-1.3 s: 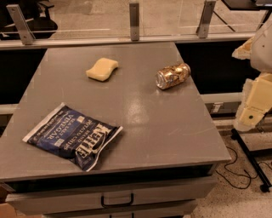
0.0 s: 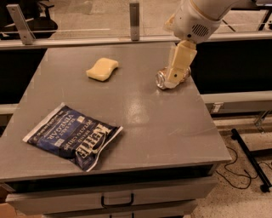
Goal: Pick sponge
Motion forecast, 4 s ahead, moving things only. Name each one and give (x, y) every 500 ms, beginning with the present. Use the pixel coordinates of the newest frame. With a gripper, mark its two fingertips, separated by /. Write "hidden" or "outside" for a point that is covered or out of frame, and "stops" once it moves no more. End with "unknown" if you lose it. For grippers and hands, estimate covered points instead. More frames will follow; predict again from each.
yellow sponge: (102, 69) (102, 69) (102, 69) (102, 69) (102, 69) (102, 69) (102, 69) (101, 68) (101, 63)
robot gripper: (170, 86)/(168, 74) (163, 85)/(162, 73) (142, 83)/(143, 72) (122, 79)/(125, 68) (109, 77)/(113, 67) (102, 78)/(106, 67) (97, 80)/(102, 67) (97, 75)/(100, 67) (99, 68)/(101, 62)

